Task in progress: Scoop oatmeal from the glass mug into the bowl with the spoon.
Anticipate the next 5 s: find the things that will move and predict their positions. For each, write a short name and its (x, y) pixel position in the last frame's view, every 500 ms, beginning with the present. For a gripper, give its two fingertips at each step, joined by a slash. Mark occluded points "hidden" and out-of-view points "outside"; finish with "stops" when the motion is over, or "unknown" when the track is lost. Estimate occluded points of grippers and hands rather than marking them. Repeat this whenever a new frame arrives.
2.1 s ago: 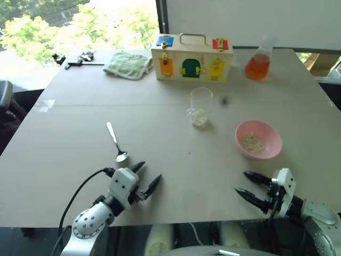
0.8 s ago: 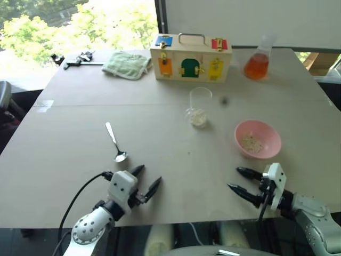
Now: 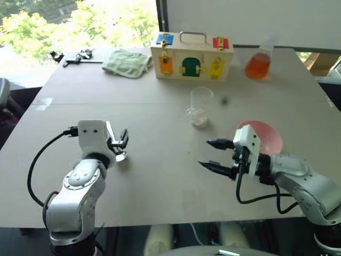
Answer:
metal spoon: (116, 143) (115, 143) (120, 146) (149, 154) (172, 155) (174, 155) (180, 172) (179, 183) (181, 186) (185, 179) (200, 149)
left gripper: (99, 131)/(126, 129) (102, 141)/(119, 139) (118, 147)/(124, 146) (147, 156)/(150, 158) (171, 157)/(173, 160) (173, 157)/(175, 160) (179, 173)/(181, 176) (179, 183)/(182, 187) (180, 186)/(183, 190) (174, 179)/(178, 185) (152, 149)/(162, 162)
right gripper: (206, 142)/(198, 162) (206, 144)/(198, 164) (204, 142)/(196, 160) (196, 135)/(188, 146) (184, 137)/(182, 140) (187, 137)/(183, 138) (189, 136)/(179, 140) (188, 145)/(183, 155) (177, 153)/(176, 161) (181, 150)/(181, 153) (203, 125)/(201, 127)

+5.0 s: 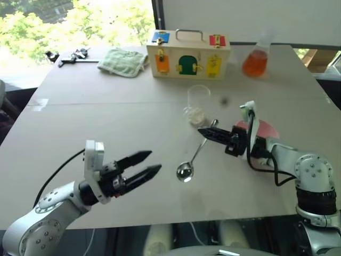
metal spoon: (197, 153) (247, 101) (271, 62) (264, 49) (223, 61) (211, 89) (208, 98) (211, 93) (221, 88) (241, 76) (239, 78)
glass mug: (198, 106) (200, 105) (200, 105) (200, 105) (201, 107) (201, 110) (201, 113) (201, 114) (201, 114) (203, 114) (206, 115)
spoonful of oatmeal: (197, 115) (199, 114) (199, 114) (199, 114) (200, 118) (199, 122) (199, 121) (199, 116) (206, 108) (217, 94) (213, 91)
left gripper: (152, 151)/(161, 165) (159, 109)/(176, 118) (169, 109)/(186, 120) (176, 102)/(193, 113) (185, 104)/(188, 106) (185, 103)/(188, 105) (185, 102)/(188, 104) (185, 101)/(188, 103) (185, 101)/(188, 103) (185, 100)/(189, 103) (190, 101)/(193, 103)
right gripper: (199, 129)/(198, 130) (252, 79)/(250, 81) (280, 39)/(279, 42) (274, 23)/(273, 26) (226, 36)/(226, 39) (210, 69)/(208, 71) (207, 78)/(206, 80) (214, 70)/(213, 72) (226, 63)/(225, 65) (252, 53)/(251, 55) (253, 59)/(252, 61)

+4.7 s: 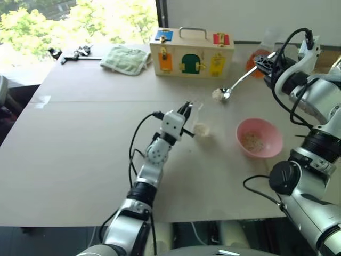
metal spoon: (242, 78) (237, 78) (251, 75) (288, 105) (278, 125) (280, 116) (256, 62) (236, 79) (216, 96) (201, 108) (202, 115)
glass mug: (205, 115) (207, 114) (205, 112) (208, 111) (206, 110) (204, 109) (205, 112) (202, 113) (199, 113) (198, 113) (198, 119)
spoonful of oatmeal: (218, 94) (209, 89) (222, 83) (256, 109) (254, 139) (255, 143) (254, 142) (254, 142) (255, 142) (256, 142) (250, 142)
left gripper: (189, 101)/(192, 103) (190, 100)/(193, 102) (186, 98)/(189, 100) (191, 96)/(194, 98) (189, 94)/(191, 97) (187, 94)/(190, 96) (189, 97)/(191, 99) (185, 97)/(188, 100) (181, 98)/(184, 101) (181, 99)/(184, 101) (170, 111)/(182, 120)
right gripper: (255, 57)/(254, 59) (252, 60)/(250, 62) (272, 57)/(270, 60) (309, 91)/(307, 96) (290, 104)/(289, 107) (282, 94)/(281, 97) (272, 36)/(271, 41) (259, 47)/(257, 51) (246, 58)/(243, 61) (237, 66)/(233, 68) (243, 87)/(237, 90)

